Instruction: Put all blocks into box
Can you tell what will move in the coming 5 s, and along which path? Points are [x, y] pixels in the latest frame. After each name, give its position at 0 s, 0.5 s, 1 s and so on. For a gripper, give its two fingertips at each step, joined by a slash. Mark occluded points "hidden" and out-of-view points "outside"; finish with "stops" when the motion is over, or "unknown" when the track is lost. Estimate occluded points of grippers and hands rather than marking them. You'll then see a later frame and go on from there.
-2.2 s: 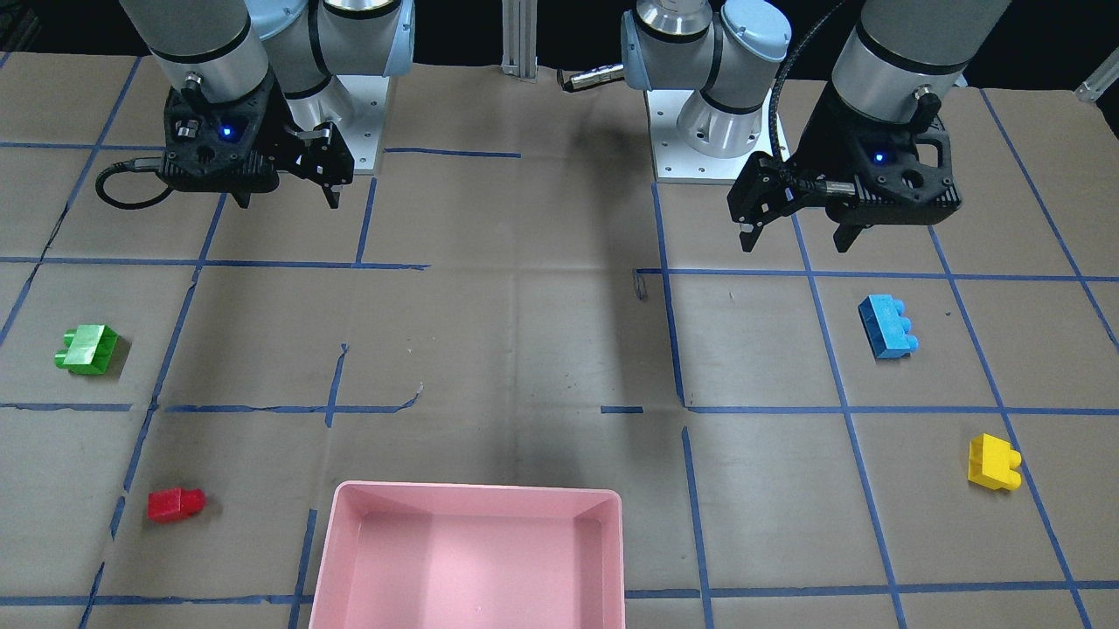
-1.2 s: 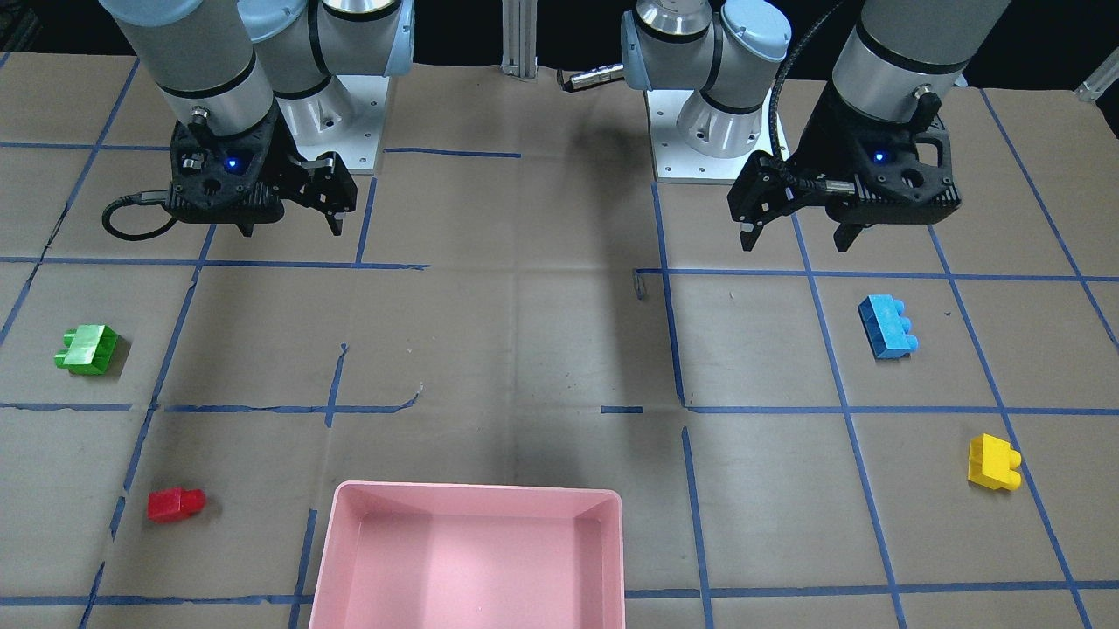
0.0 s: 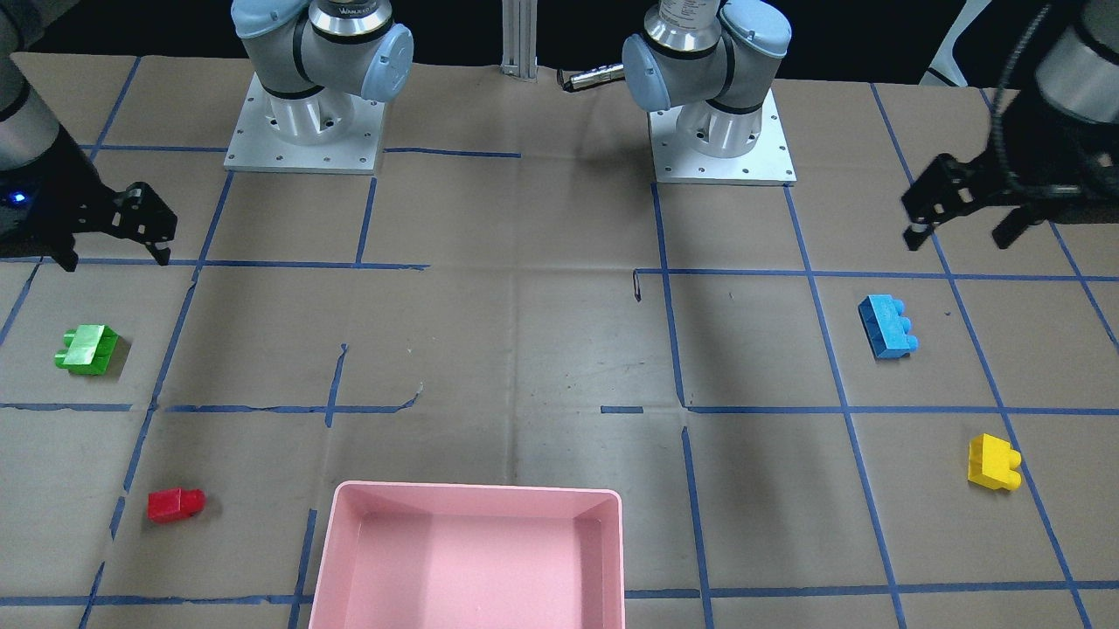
green block: [87, 349] [87, 349] [87, 349] [87, 350] [87, 350] [86, 351] [64, 352] [30, 355] [135, 431] [264, 520] [400, 607]
blue block: [888, 327] [888, 327] [888, 327] [888, 327] [888, 327] [888, 327] [906, 330] [934, 335] [990, 368] [998, 407] [863, 456]
robot's left gripper: [989, 245]/[908, 247] [1063, 249]/[996, 249] [995, 279]/[936, 281] [943, 316]/[890, 319] [920, 333]/[870, 335] [912, 335]/[866, 337] [905, 337]/[870, 339] [947, 347]/[912, 349] [1071, 368]/[1024, 366] [1030, 428]/[975, 425] [890, 481]/[836, 481]
robot's right gripper: [165, 262]/[79, 266] [102, 310]/[20, 309] [83, 359]/[11, 356] [97, 363]/[29, 359] [102, 352]/[37, 348] [110, 349]/[47, 347] [104, 350]/[61, 350] [56, 354]/[7, 355] [92, 408]/[30, 414] [304, 511]/[246, 518] [432, 596]/[375, 602]

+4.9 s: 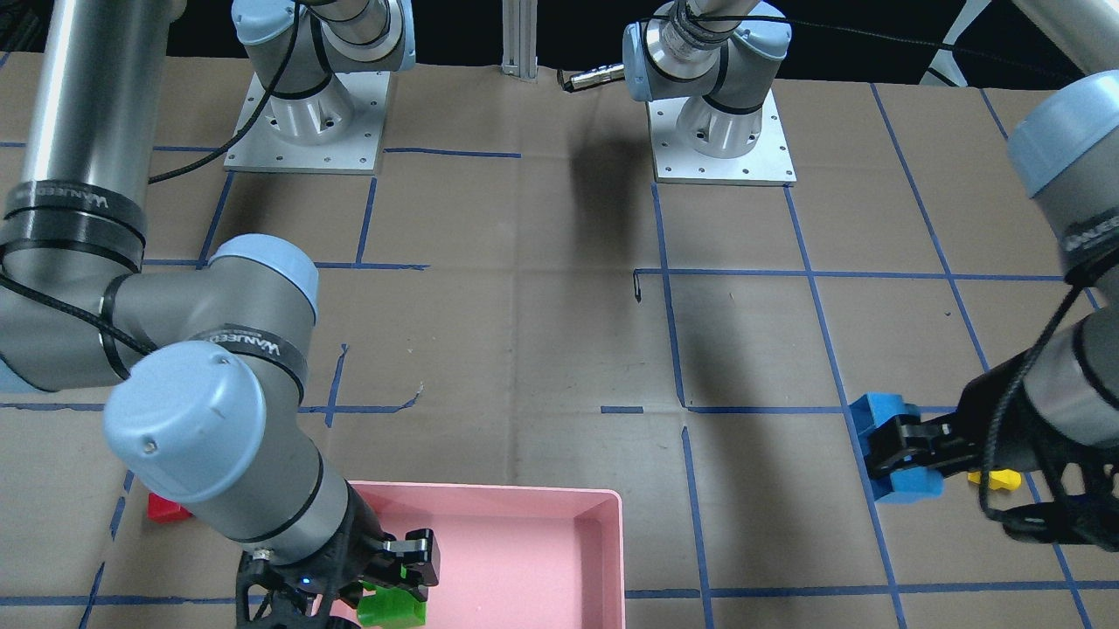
green block: [392, 605] [427, 613] [461, 622] [474, 625] stops
blue block: [895, 447] [764, 482] [632, 517] [571, 537] [548, 548] [525, 560] [516, 564] stops
robot's left gripper: [926, 467]/[871, 466] [786, 512]/[732, 516] [666, 530]/[613, 538] [562, 558]/[511, 570] [538, 581]/[468, 597] [619, 554]/[531, 569] [838, 467]/[750, 465] [957, 427]/[875, 417] [1078, 461]/[1002, 440] [1087, 486]/[1021, 453] [1038, 481]/[980, 449]
robot's right gripper: [414, 586]/[357, 592] [453, 599]/[376, 607] [381, 585]/[290, 598] [244, 519]/[153, 525] [196, 485]/[117, 477] [171, 502]/[121, 461] [154, 532]/[129, 473] [163, 534]/[142, 474] [176, 529]/[154, 472] [177, 524]/[159, 479] [163, 511]/[155, 489]

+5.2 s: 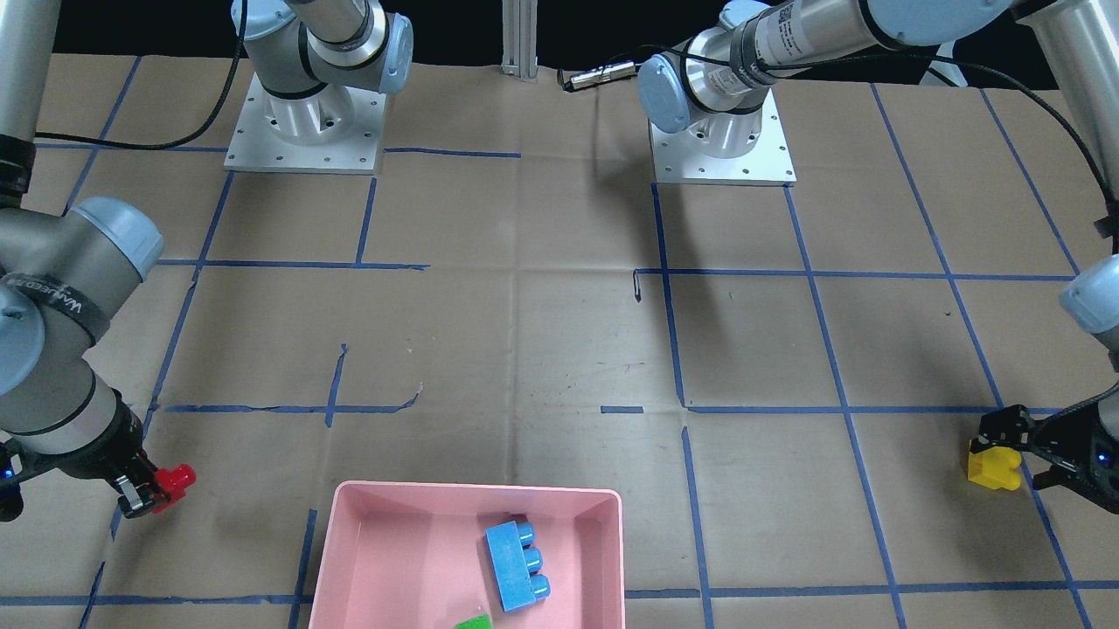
red block: [168, 487] [204, 513] [378, 588] hidden hidden hidden hidden hidden hidden hidden hidden
yellow block: [993, 463] [993, 463] [994, 466] [1011, 464] [1035, 460] [985, 467] [753, 501] [597, 548] [526, 585] [556, 572] [579, 563]
robot's left gripper: [1029, 480]/[972, 447] [1015, 477]/[960, 445] [1006, 476]/[967, 453] [1029, 483]/[989, 461] [1087, 479]/[1035, 457] [1035, 482]/[978, 471] [797, 496]/[742, 506] [601, 552]/[550, 570] [550, 576]/[499, 595] [586, 551]/[506, 573] [732, 444]/[648, 446]
robot's right gripper: [161, 502]/[151, 479] [208, 526]/[190, 505] [411, 601]/[385, 587] [470, 626]/[423, 604] [455, 582]/[380, 553] [402, 405]/[318, 402] [374, 242]/[294, 245] [367, 181]/[287, 184] [341, 180]/[258, 179] [363, 177]/[282, 180] [369, 192]/[288, 197]

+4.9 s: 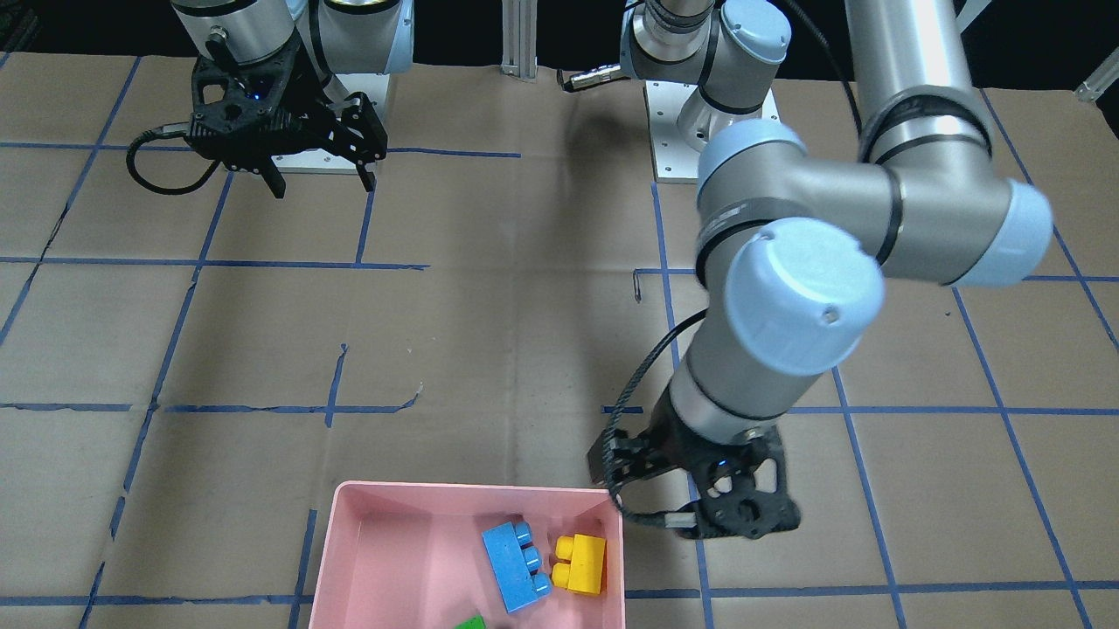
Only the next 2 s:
robot's left gripper: [693, 480]/[609, 488] [794, 323]/[711, 318] [815, 256]/[730, 250] [826, 256]/[741, 251] [813, 254]/[729, 246]

